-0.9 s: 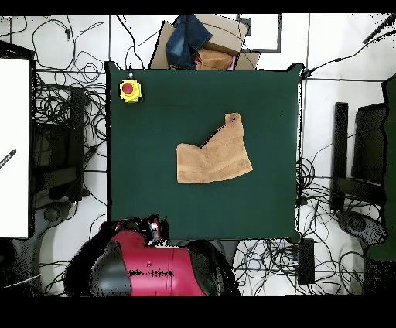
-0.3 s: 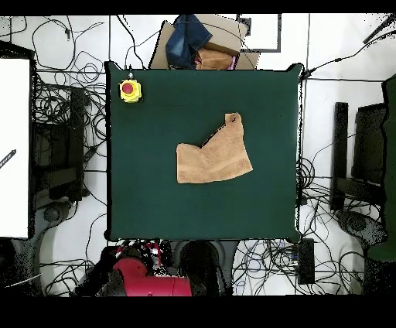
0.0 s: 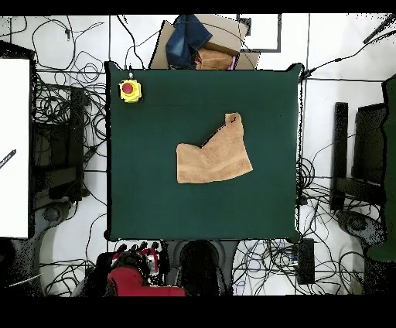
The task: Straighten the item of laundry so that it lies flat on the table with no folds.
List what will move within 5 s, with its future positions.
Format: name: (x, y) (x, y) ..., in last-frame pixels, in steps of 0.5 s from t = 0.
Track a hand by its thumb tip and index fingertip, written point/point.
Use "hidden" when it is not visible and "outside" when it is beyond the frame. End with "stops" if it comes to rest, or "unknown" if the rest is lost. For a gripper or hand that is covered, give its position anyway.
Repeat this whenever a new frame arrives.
black and red five-fingered robot hand: (165, 246)/(155, 243) (154, 259)/(144, 252) (137, 275)/(129, 263) (126, 284)/(118, 269) (120, 289)/(112, 274) (118, 291)/(110, 276) (118, 290)/(110, 275) (120, 285)/(110, 268) (120, 284)/(110, 268) (120, 287)/(110, 271) (123, 288)/(115, 273)

